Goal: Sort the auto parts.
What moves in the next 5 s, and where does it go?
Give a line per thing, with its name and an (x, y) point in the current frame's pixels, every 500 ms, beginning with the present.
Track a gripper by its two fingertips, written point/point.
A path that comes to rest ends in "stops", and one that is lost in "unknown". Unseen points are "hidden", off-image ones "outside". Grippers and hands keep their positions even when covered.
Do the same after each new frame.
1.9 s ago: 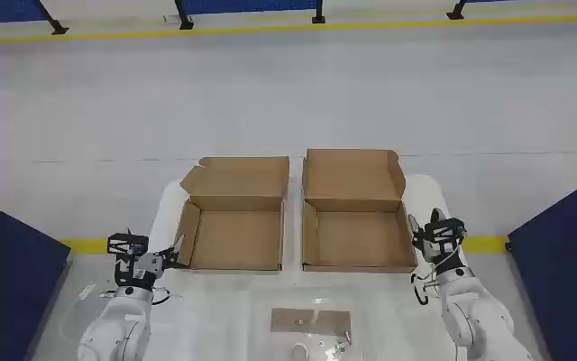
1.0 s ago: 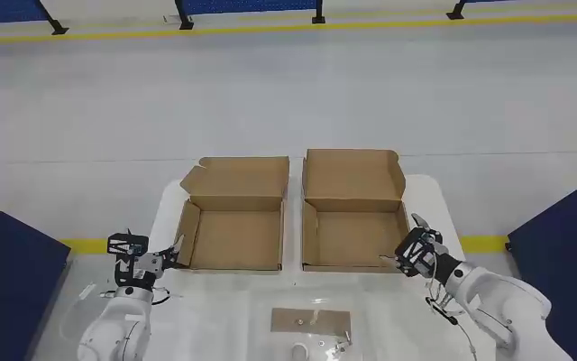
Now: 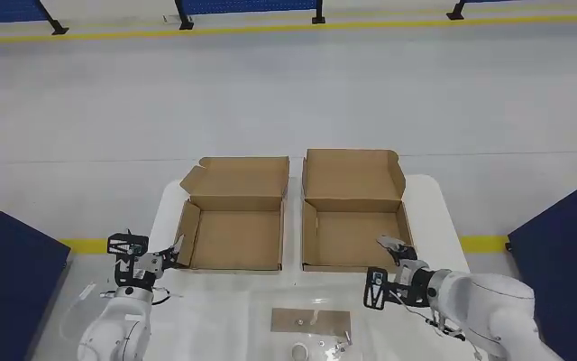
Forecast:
right gripper: (371, 285)/(377, 239) (354, 298)/(357, 252) (337, 311)/(337, 265) (330, 317)/(328, 271) (328, 331)/(325, 285) (331, 337)/(328, 290) (332, 340)/(329, 295) (328, 345)/(325, 300) (330, 349)/(327, 306) (329, 350)/(327, 309) (332, 353)/(329, 317)

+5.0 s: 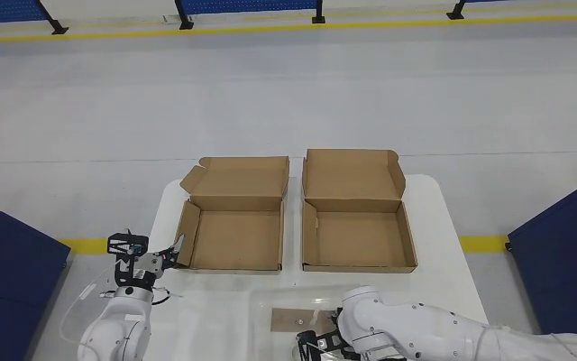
right gripper: (332, 353)/(329, 317) (334, 353)/(331, 322) (337, 350)/(334, 331) (338, 349)/(336, 336) (336, 349)/(334, 336) (336, 349)/(334, 336) (337, 351)/(334, 332) (335, 355)/(331, 322) (335, 351)/(332, 327) (335, 348)/(333, 331) (336, 346)/(334, 333)

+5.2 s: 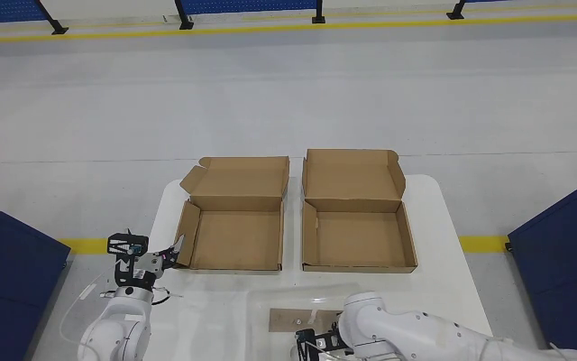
metal part with pin: hidden hidden hidden hidden (337, 329) (341, 330) (336, 329) (346, 326) (346, 324) (350, 319) (353, 312)
right gripper: (336, 346)/(334, 333) (335, 344)/(334, 331) (334, 337)/(332, 324) (331, 334)/(329, 321) (334, 335)/(332, 322) (336, 337)/(334, 323) (330, 338)/(327, 323) (343, 334)/(340, 319) (343, 332)/(340, 316) (350, 328)/(346, 314) (356, 320)/(351, 308)

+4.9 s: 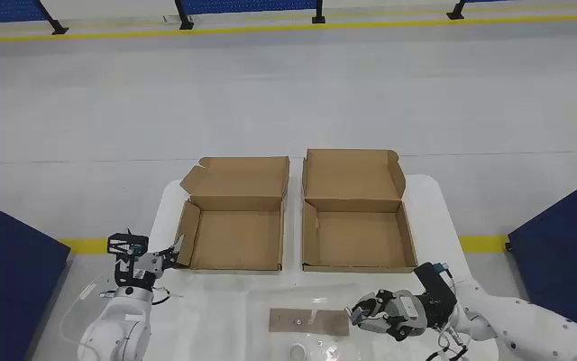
metal part with pin: (354, 315) (349, 298) (344, 281) (344, 281) (348, 278) (354, 275) (350, 276) (349, 265) (359, 250) (378, 231) (385, 236)
right gripper: (357, 324)/(352, 311) (353, 306)/(348, 293) (348, 288)/(344, 274) (348, 288)/(344, 274) (353, 285)/(348, 272) (362, 280)/(354, 269) (360, 279)/(350, 270) (360, 266)/(349, 258) (371, 247)/(358, 242) (392, 227)/(376, 225) (398, 231)/(383, 229)

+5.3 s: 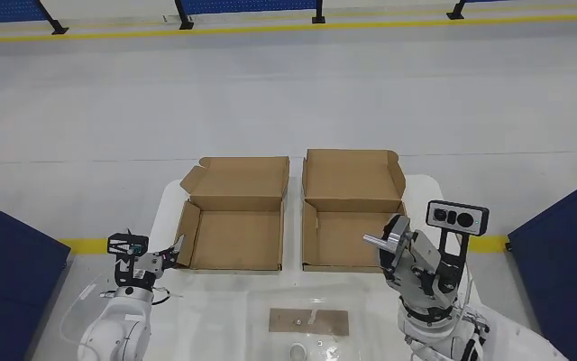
metal part with pin: (389, 239) (377, 236) (372, 236) (386, 234) (385, 238) (385, 243) (389, 248) (390, 253) (391, 252) (404, 264) (395, 245)
right gripper: (402, 234)/(388, 231) (389, 235)/(378, 229) (383, 238)/(374, 228) (397, 235)/(387, 226) (397, 240)/(387, 230) (397, 246)/(387, 235) (400, 249)/(390, 240) (402, 254)/(391, 245) (403, 253)/(392, 244) (417, 263)/(405, 254) (405, 247)/(396, 236)

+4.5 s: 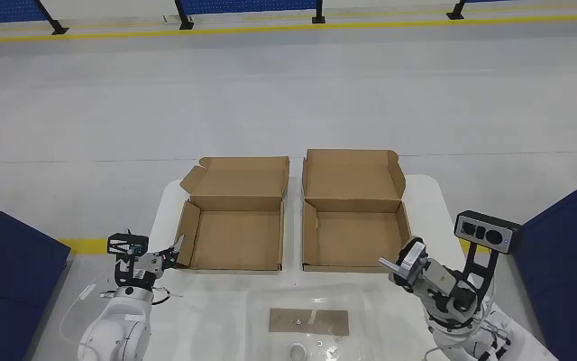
metal part with pin: (404, 264) (395, 245) (381, 239) (371, 231) (379, 219) (383, 212) (379, 217) (375, 221) hidden hidden hidden
right gripper: (417, 263)/(405, 254) (405, 247)/(396, 236) (382, 243)/(383, 231) (365, 236)/(375, 224) (371, 221)/(383, 212) (376, 213)/(389, 205) (373, 218)/(385, 211) (370, 222)/(382, 218) (372, 223)/(384, 220) (374, 224)/(386, 222) (376, 226)/(389, 224)

